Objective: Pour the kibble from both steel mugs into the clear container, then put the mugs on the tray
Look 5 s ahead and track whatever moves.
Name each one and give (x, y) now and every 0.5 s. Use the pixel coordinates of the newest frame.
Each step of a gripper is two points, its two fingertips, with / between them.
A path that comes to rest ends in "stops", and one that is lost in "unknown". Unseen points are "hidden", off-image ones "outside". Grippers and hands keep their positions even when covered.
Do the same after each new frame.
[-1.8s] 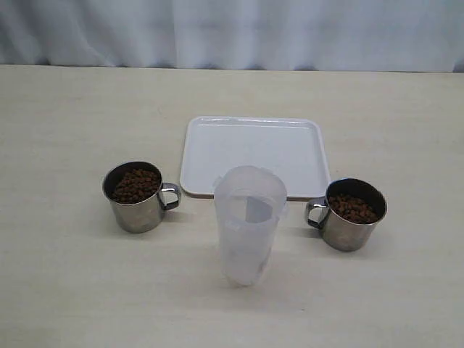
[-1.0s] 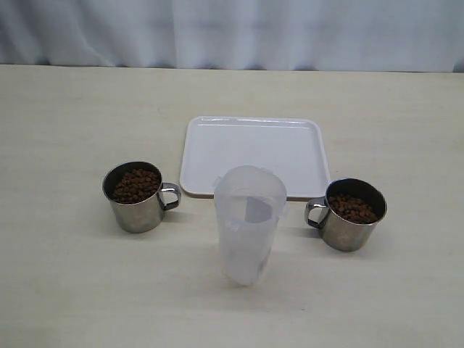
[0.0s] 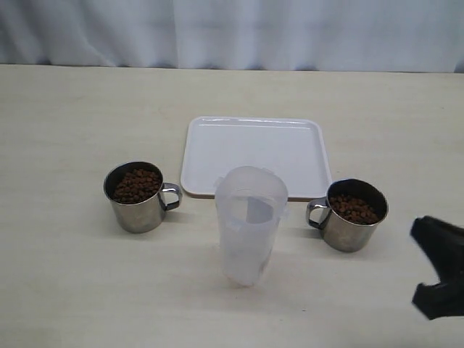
robot's right gripper: (407, 232)/(410, 231) (348, 258)/(395, 246) (335, 230)/(382, 225) (327, 210)/(373, 203) (324, 230)/(367, 214) (341, 223)/(384, 203) (330, 230)/(365, 206) (332, 220)/(366, 198) (328, 220)/(362, 200) (322, 220)/(355, 199) (320, 220)/(352, 198)

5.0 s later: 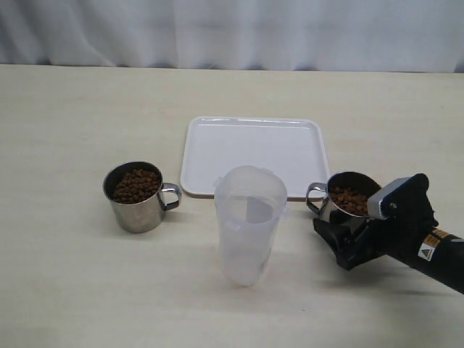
steel mug with kibble: (349, 206) (354, 200) (371, 174) (368, 141) (361, 115) (366, 119) (371, 122) (362, 124) (345, 126) (329, 127) (319, 128)
robot's right gripper: (320, 220)/(352, 198) (332, 208)/(362, 193) (336, 187)/(369, 165) (364, 142)/(407, 118) (331, 132)/(374, 103) (333, 134)/(378, 116) (345, 137)/(388, 119) (347, 133)/(390, 110) (330, 142)/(376, 109) (306, 138)/(348, 102) (300, 139)/(336, 95)

